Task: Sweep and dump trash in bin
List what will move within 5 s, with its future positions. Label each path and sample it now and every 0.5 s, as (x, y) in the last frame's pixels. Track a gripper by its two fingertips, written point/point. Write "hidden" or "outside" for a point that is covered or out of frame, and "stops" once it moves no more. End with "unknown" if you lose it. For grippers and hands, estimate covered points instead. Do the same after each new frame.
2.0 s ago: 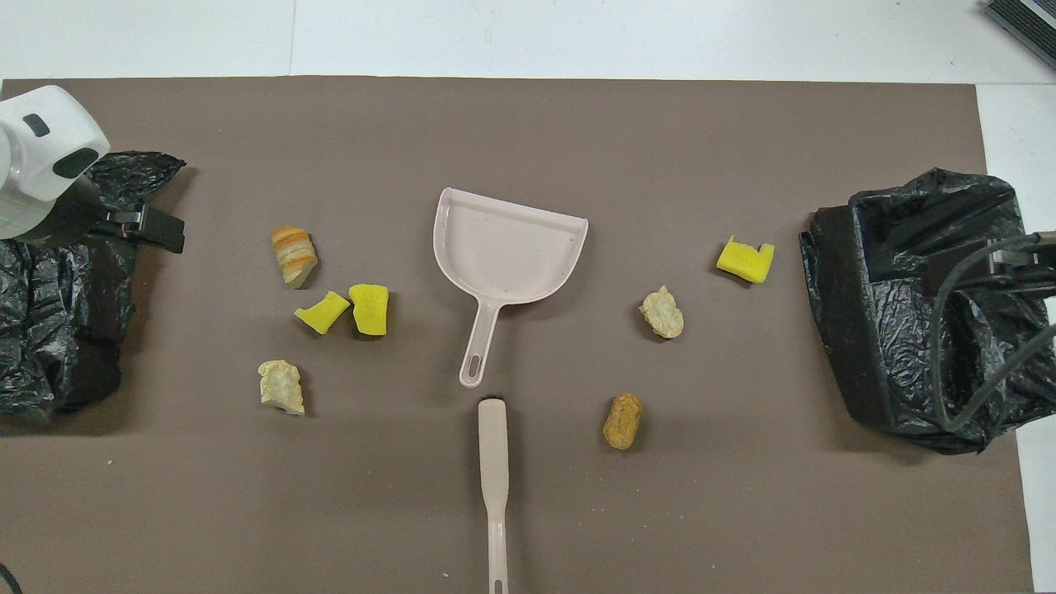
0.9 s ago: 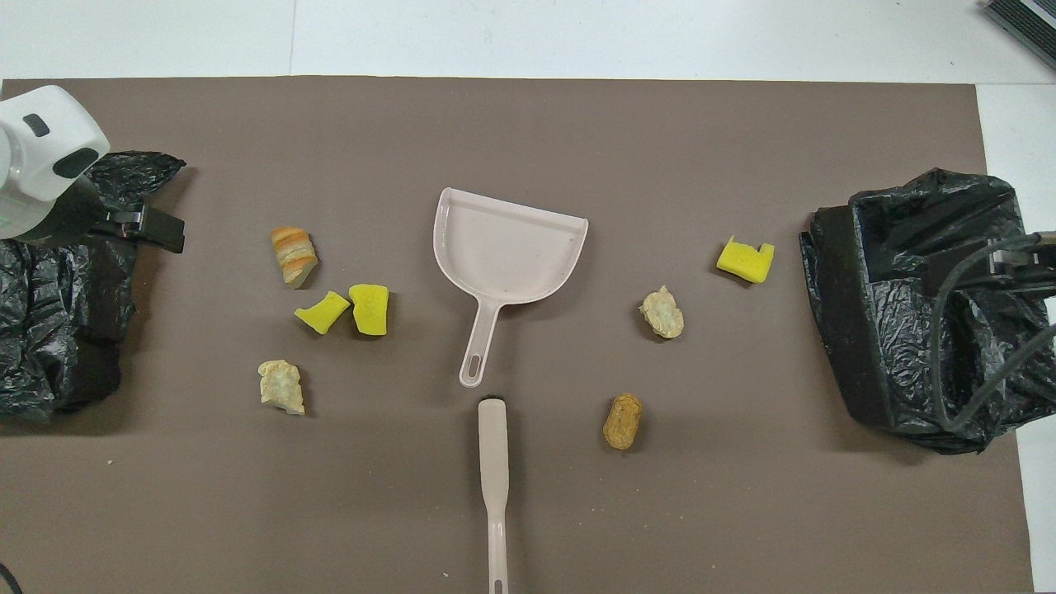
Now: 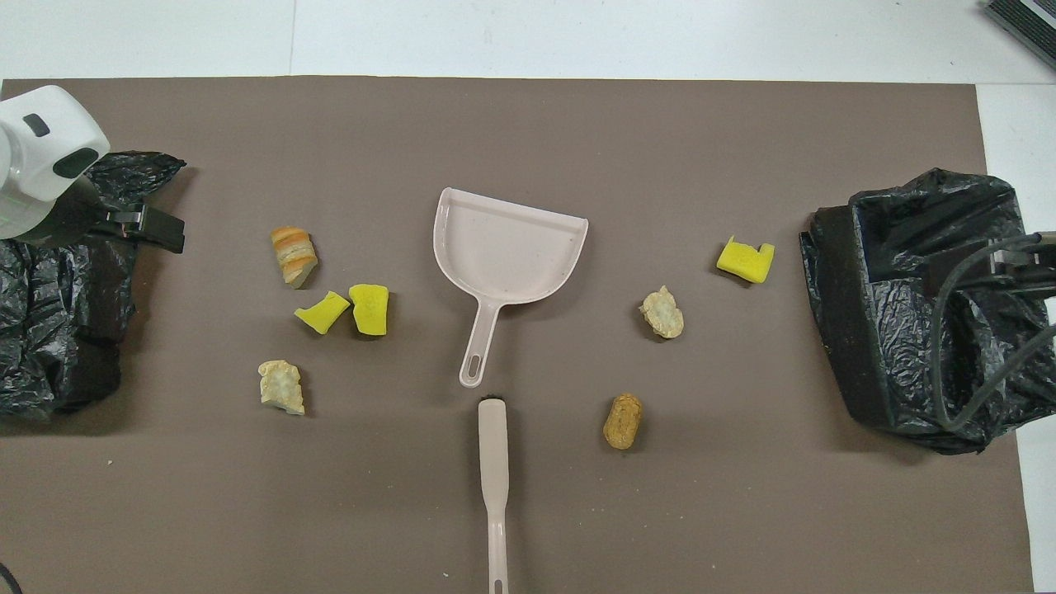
pale pink dustpan: (507, 264) (507, 264) (507, 264) (507, 264) (507, 264) (507, 264) (507, 264) (507, 262) (508, 254) (501, 236) (501, 234)
robot's left gripper: (174, 241)/(94, 236) (174, 241)/(94, 236) (174, 241)/(94, 236) (152, 273)/(72, 271) (236, 365)/(168, 357) (305, 421)/(244, 406) (372, 477)/(310, 464) (461, 528)/(396, 517) (500, 544)/(437, 533) (504, 541)/(445, 531) (489, 533)/(470, 530)
robot's right gripper: (1030, 287)/(931, 283) (1026, 277)/(927, 269) (887, 255)/(797, 242) (710, 253)/(634, 238) (596, 279)/(529, 263) (531, 319)/(470, 302) (518, 326)/(458, 311) (505, 334)/(463, 325) (504, 324)/(484, 321) (527, 297)/(507, 301) (566, 274)/(551, 289)

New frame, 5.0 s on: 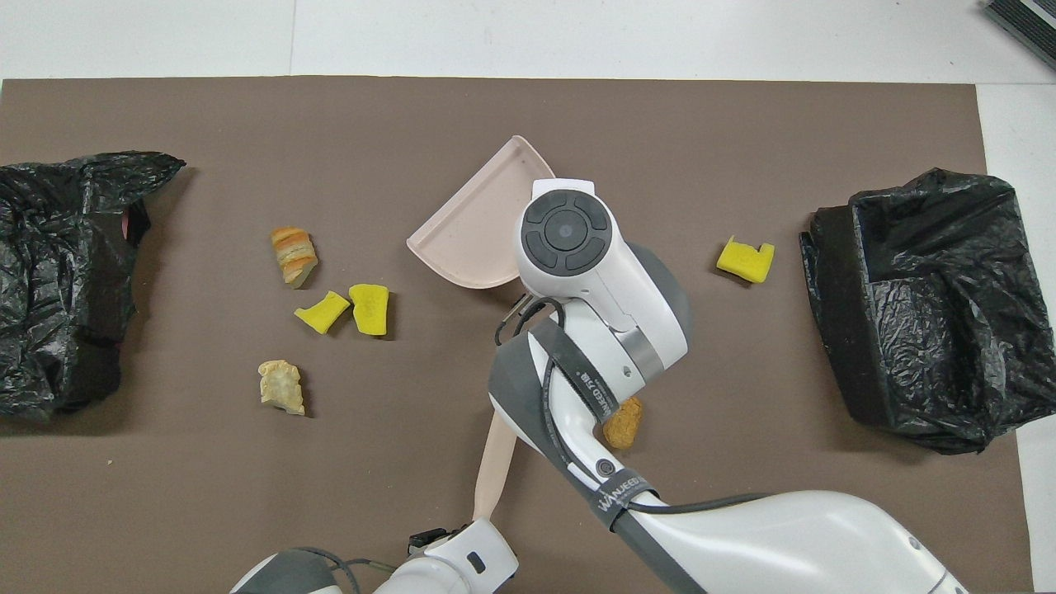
pale pink dustpan: (500, 233) (510, 246) (526, 268) (524, 276) (521, 281) (514, 287) stops
pale pink hand brush: (487, 500) (451, 480) (350, 423) (271, 403) (251, 434) (280, 418) (306, 364) (356, 341) (421, 336) (409, 322) (311, 289)
orange striped bread roll piece: (294, 256) (294, 256) (294, 256) (294, 256) (294, 256) (294, 255) (298, 245) (307, 238) stops
small yellow sponge piece: (322, 310) (322, 310) (322, 310) (322, 310) (322, 310) (325, 307) (350, 283) (398, 268) (453, 258) (472, 256) (468, 256)
yellow sponge piece: (370, 309) (370, 309) (370, 309) (370, 309) (370, 309) (371, 307) (380, 297) (425, 283) (480, 264) (502, 254) (502, 254)
pale pastry chunk: (282, 386) (282, 386) (282, 386) (282, 386) (283, 385) (292, 374) (328, 331) (386, 312) (455, 309) (485, 310) (485, 313)
robot's left gripper: (491, 534)/(467, 530) (462, 516)/(444, 515) (363, 447)/(345, 453) (285, 422)/(269, 431) (277, 456)/(262, 469) (311, 430)/(298, 443) (329, 381)/(313, 390) (360, 363)/(343, 367) (451, 370)/(434, 371) (428, 351)/(411, 356) (325, 315)/(308, 319)
robot's right gripper: (565, 275)/(550, 290) (583, 262)/(575, 281) (597, 259)/(595, 279) (591, 262)/(591, 282) (588, 266)/(588, 286) (581, 272)/(581, 292) stops

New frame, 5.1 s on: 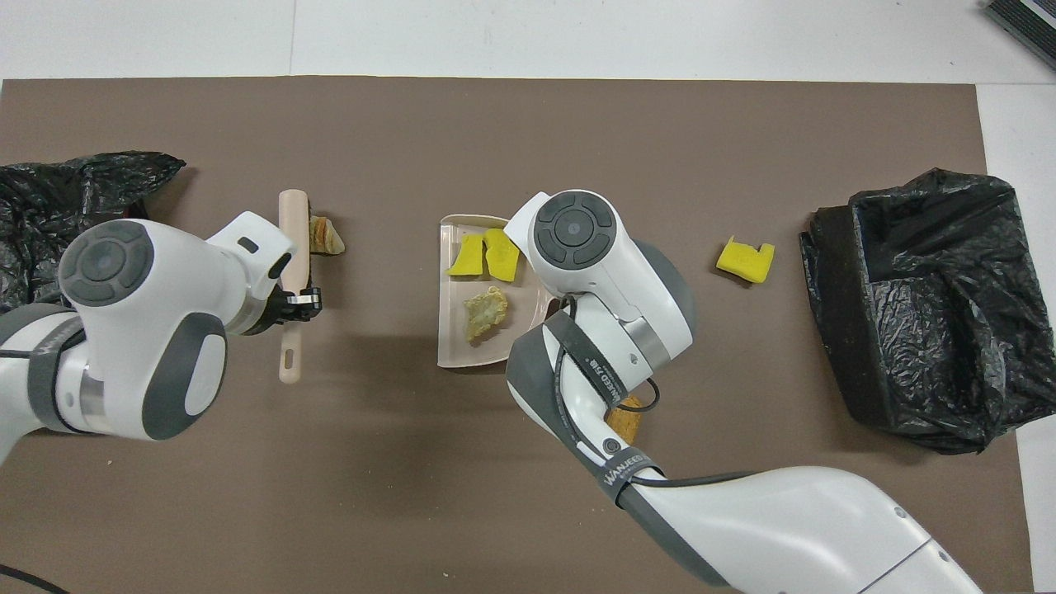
pale pink dustpan: (510, 292) (510, 292) (510, 292) (510, 292) (512, 292) (555, 257) (634, 234) (766, 251) (889, 285) (991, 318) (1024, 319)
pale pink hand brush: (292, 282) (233, 274) (388, 310) (398, 306) (359, 306) (360, 339) (427, 409) (468, 465) (473, 487) stops
orange striped bread roll piece: (312, 234) (312, 234) (439, 247) (472, 248) (484, 246) (533, 209) (613, 183) (740, 197) (857, 231) (958, 260) (986, 264)
small yellow sponge piece: (467, 256) (467, 256) (470, 257) (487, 269) (494, 271) (540, 236) (621, 213) (751, 231) (871, 264) (976, 296) (1003, 298)
yellow sponge piece: (502, 254) (502, 254) (503, 256) (517, 280) (523, 286) (567, 252) (651, 232) (783, 251) (903, 285) (1011, 314) (1041, 313)
pale pastry chunk: (485, 314) (485, 314) (485, 314) (484, 319) (486, 319) (527, 284) (603, 264) (730, 285) (849, 320) (956, 352) (985, 350)
robot's left gripper: (301, 310)/(284, 313) (242, 302)/(225, 303) (385, 335)/(369, 333) (434, 344)/(418, 344) (356, 326)/(340, 329) (361, 359)/(343, 363) (444, 434)/(427, 439) (494, 505)/(477, 509) (502, 501)/(461, 511) (459, 432)/(395, 449) (318, 364)/(250, 369)
robot's right gripper: (578, 275)/(579, 295) (578, 276)/(579, 296) (580, 277)/(580, 297) (580, 277)/(581, 297) (581, 277)/(581, 297) (619, 254)/(617, 274) (719, 230)/(715, 252) (861, 248)/(859, 271) (994, 286)/(993, 310) outside outside

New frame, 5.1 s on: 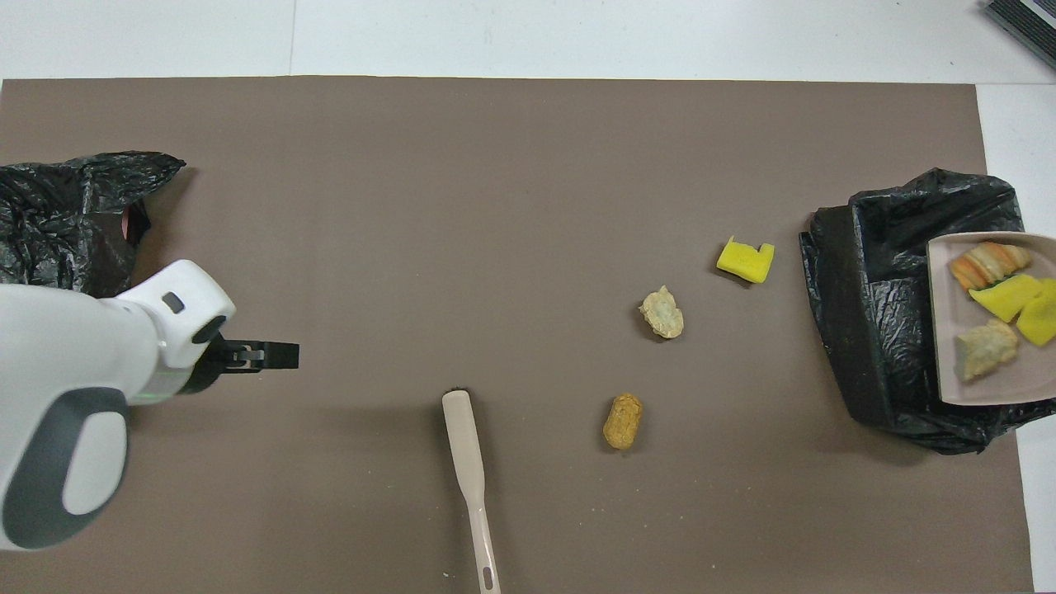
pale pink dustpan: (1028, 318) (1034, 315) (1046, 309) (1049, 294) (1047, 281) (1030, 272) (919, 240) (789, 198) (678, 177) (616, 180) (579, 190)
orange striped bread roll piece: (988, 264) (938, 255) (905, 247) (899, 243) (899, 243) (899, 243) hidden hidden (899, 243) stops
small yellow sponge piece: (1005, 297) (951, 298) (924, 297) (924, 294) (924, 294) (924, 294) (924, 294) hidden (924, 294) stops
yellow sponge piece: (1043, 312) (1014, 314) (1018, 316) (1002, 310) (964, 312) hidden hidden hidden (959, 315) stops
pale pastry chunk: (987, 348) (924, 339) (903, 337) (903, 337) (903, 337) (903, 337) (903, 337) hidden (903, 337) stops
robot's left gripper: (287, 353)/(218, 356) (173, 286)/(94, 291) (112, 276)/(28, 287) (118, 281)/(35, 292) (118, 281)/(34, 291) (100, 282)/(17, 295) (109, 281)/(25, 293) stops
robot's right gripper: outside outside outside outside outside outside (1051, 265)/(1035, 292) (874, 250)/(852, 269) (729, 242)/(707, 254) (652, 245)/(629, 249) (603, 252)/(580, 254)

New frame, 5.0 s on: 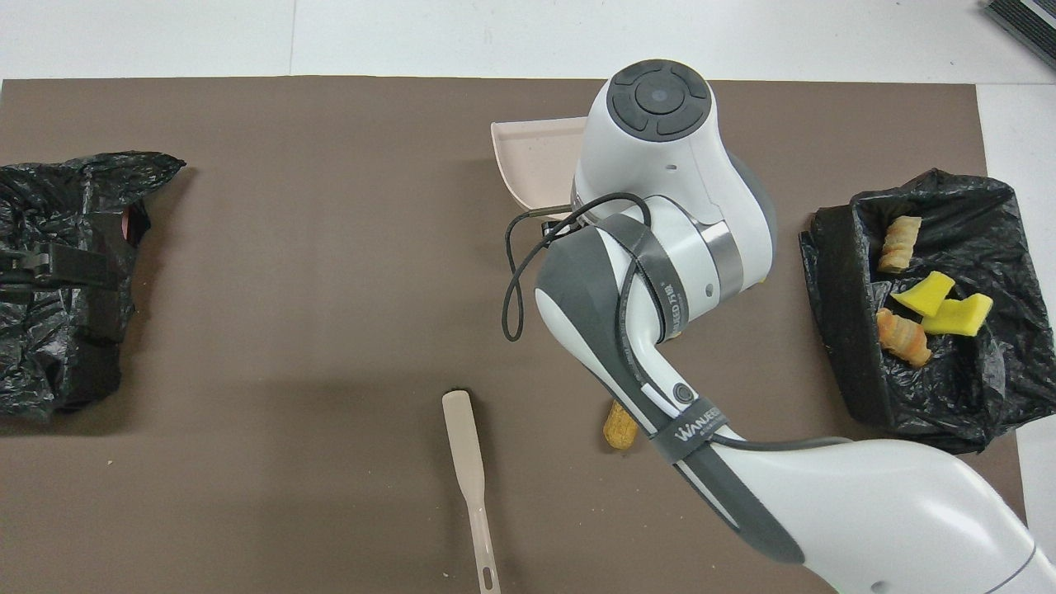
pale pink dustpan: (579, 190) (576, 190) (574, 188) (530, 204) (476, 228) (460, 256) stops
robot's left gripper: (105, 279)/(21, 291) (174, 273)/(100, 280) (307, 318)/(239, 324) (355, 383)/(287, 390) (292, 347)/(224, 354) (296, 337)/(230, 343) (296, 297)/(230, 303) (346, 271)/(283, 277) (450, 288)/(390, 305) (484, 311)/(427, 332) (482, 341)/(437, 353)
robot's right gripper: (604, 252)/(581, 254) (600, 252)/(578, 254) (594, 249)/(572, 250) (539, 270)/(518, 271) (490, 295)/(469, 296) (478, 315)/(454, 317) (512, 288)/(449, 291) (539, 273)/(469, 275) (553, 385)/(481, 394) (546, 462)/(477, 475) (517, 530)/(454, 549)

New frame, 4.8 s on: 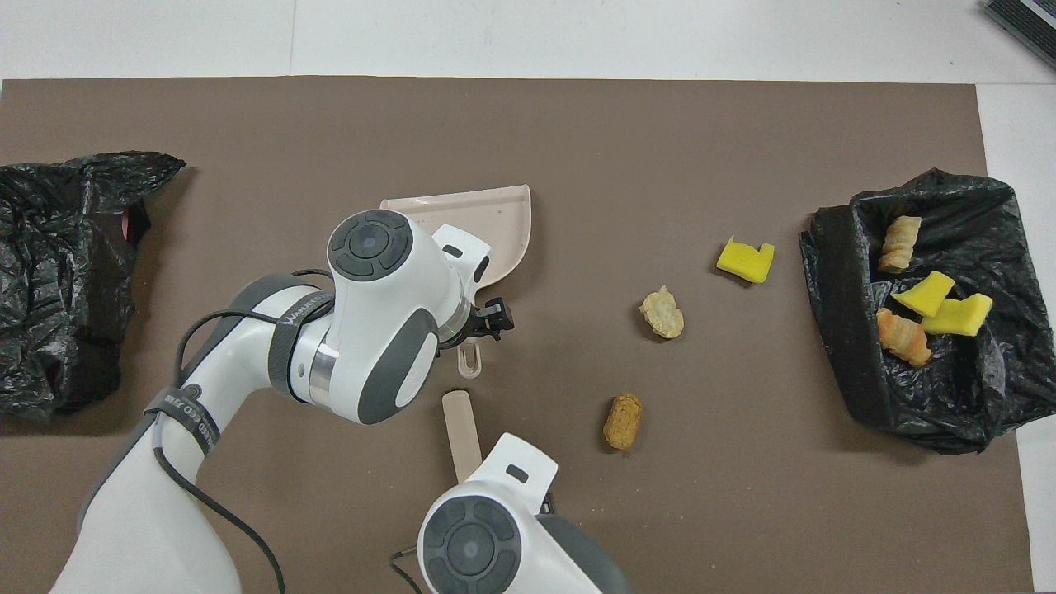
pale pink dustpan: (460, 256) (460, 259) (438, 256) (437, 243) (419, 217) (440, 269) (457, 320) stops
pale pink hand brush: (472, 488) (472, 488) (472, 488) (478, 480) (577, 453) (692, 367) (773, 283) (779, 280) (680, 322) (585, 364) (533, 384)
notched yellow sponge piece: (746, 259) (746, 259) (746, 259) (746, 259) (746, 259) (746, 259) (746, 259) (749, 259) (654, 298) (557, 346) (493, 368)
small pale pastry piece: (662, 312) (662, 312) (662, 312) (662, 312) (662, 312) (662, 312) (662, 312) (662, 312) hidden hidden (630, 343)
robot's left gripper: (494, 331)/(438, 347) (469, 348)/(443, 355) (469, 333)/(428, 340) (443, 313)/(423, 314) (390, 293)/(372, 287) (359, 315)/(351, 298) (364, 338)/(362, 318) (377, 361)/(372, 341) stops
robot's right gripper: (528, 506)/(461, 524) (519, 533)/(457, 551) (505, 536)/(472, 545) (498, 533)/(480, 536) (582, 517)/(563, 515) (694, 422)/(675, 417) (783, 334)/(763, 332) (789, 323)/(770, 322) (713, 350)/(695, 351) (600, 410)/(582, 414) (552, 429)/(535, 434)

